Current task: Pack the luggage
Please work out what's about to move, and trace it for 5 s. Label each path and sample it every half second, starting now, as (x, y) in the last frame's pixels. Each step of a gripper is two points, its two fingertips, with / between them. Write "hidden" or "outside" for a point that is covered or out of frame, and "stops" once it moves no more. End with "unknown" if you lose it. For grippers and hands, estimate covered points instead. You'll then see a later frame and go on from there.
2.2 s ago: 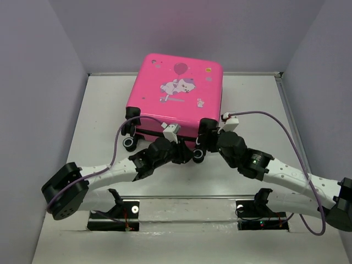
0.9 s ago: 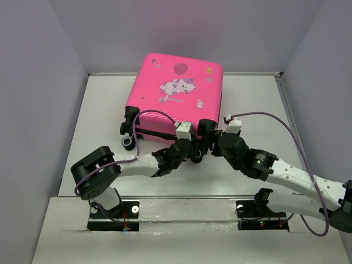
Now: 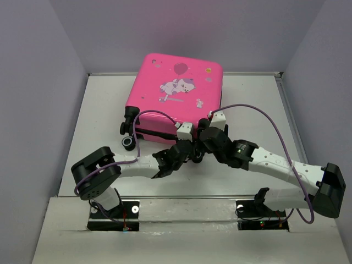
pink hard-shell suitcase: (174, 101) (177, 102) (176, 106) (178, 107) (189, 100) (196, 97) (195, 98) (195, 98) (195, 98) (197, 98) (201, 99)
robot's left gripper: (196, 143)/(196, 143) (182, 140)/(182, 140) (167, 144)/(167, 144) (163, 148)/(174, 148) (163, 140)/(178, 142) (160, 134)/(175, 136) (156, 127)/(171, 127) (153, 124)/(169, 123) (154, 122)/(167, 121) (161, 122)/(171, 121) (176, 131)/(184, 130)
robot's right gripper: (200, 140)/(215, 138) (209, 138)/(224, 138) (211, 138)/(225, 138) (216, 134)/(230, 134) (234, 116)/(249, 118) (239, 116)/(254, 118) (232, 114)/(246, 113) (197, 135)/(209, 129) (187, 143)/(196, 139) (190, 135)/(195, 134) (204, 139)/(210, 138)

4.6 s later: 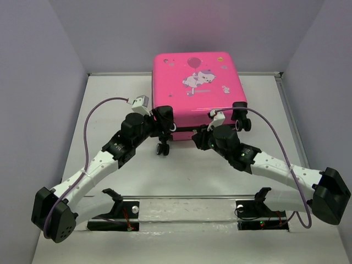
pink hard-shell suitcase: (198, 98) (202, 100) (204, 100) (205, 100) (207, 99) (208, 100) (210, 103) (213, 102) (212, 101) stops
robot's left gripper: (163, 123)/(172, 122) (178, 131)/(186, 130) (180, 132)/(187, 130) (181, 132)/(188, 130) (184, 130)/(191, 128) (183, 125)/(190, 121) (175, 124)/(175, 124) (184, 134)/(195, 135) (184, 142)/(199, 144) (189, 142)/(203, 143) (182, 134)/(191, 132)
robot's right gripper: (192, 136)/(196, 135) (207, 138)/(213, 137) (204, 137)/(210, 135) (205, 136)/(207, 135) (202, 137)/(202, 137) (199, 135)/(199, 135) (214, 140)/(214, 140) (214, 141)/(214, 141) (211, 141)/(211, 141) (204, 141)/(204, 141) (200, 145)/(207, 144)

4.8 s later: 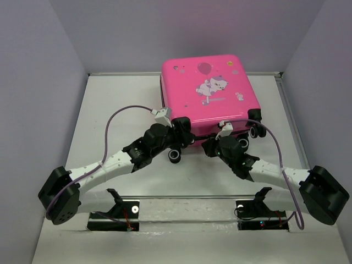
pink hard-shell suitcase: (209, 101) (209, 101) (209, 101) (211, 101) (214, 101) (214, 101) (215, 101) (215, 101) (215, 101) (215, 101) (218, 100)
robot's left gripper: (184, 137)/(195, 135) (183, 133)/(190, 132) (183, 134)/(191, 132) (177, 131)/(184, 130) (170, 123)/(170, 123) (187, 146)/(198, 148) (196, 144)/(207, 144) (203, 147)/(214, 146) (204, 144)/(212, 143) (202, 141)/(209, 140) (213, 134)/(219, 132)
robot's right gripper: (202, 143)/(204, 143) (200, 144)/(208, 143) (206, 139)/(207, 139) (215, 140)/(215, 140) (226, 138)/(226, 138) (224, 139)/(224, 139) (223, 139)/(223, 139) (221, 140)/(221, 140) (219, 140)/(219, 140) (197, 145)/(197, 145) (193, 143)/(193, 143)

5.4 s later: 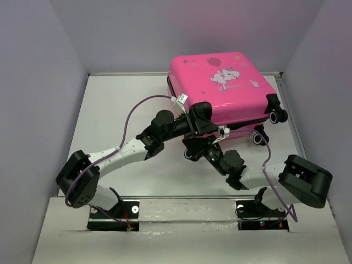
pink hard-shell suitcase: (221, 98) (218, 104) (217, 102) (217, 100) (216, 99) (217, 99) (217, 99) (218, 99) (217, 100) (212, 99) (210, 98)
robot's left gripper: (212, 128)/(217, 125) (201, 138)/(210, 136) (199, 136)/(207, 134) (195, 132)/(204, 129) (180, 130)/(191, 128) (166, 141)/(169, 141) (178, 135)/(182, 136) (183, 135)/(183, 135) (173, 131)/(173, 131) (164, 126)/(164, 126) (164, 126)/(164, 126)
robot's right gripper: (182, 140)/(184, 139) (198, 152)/(211, 148) (189, 147)/(206, 141) (181, 140)/(196, 133) (180, 135)/(188, 132) (182, 139)/(190, 135) (183, 139)/(192, 135) (184, 138)/(192, 135) (202, 137)/(206, 136) (192, 145)/(207, 140) (164, 131)/(183, 125)

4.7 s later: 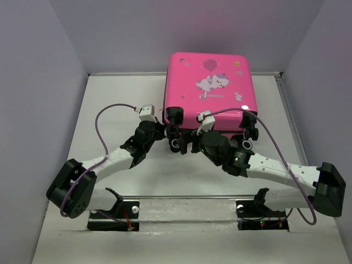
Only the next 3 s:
pink hard-shell suitcase: (210, 98) (210, 98) (213, 100) (213, 102) (205, 109) (201, 111) (199, 112)
robot's left gripper: (164, 126)/(164, 126) (164, 126)/(164, 126) (166, 127)/(166, 127) (172, 131)/(172, 131) (131, 113)/(146, 109) (113, 117)/(129, 114) unknown
robot's right gripper: (177, 138)/(194, 132) (164, 129)/(182, 124) (173, 124)/(183, 123) (191, 142)/(200, 139) (170, 146)/(179, 141) (164, 159)/(180, 144) unknown

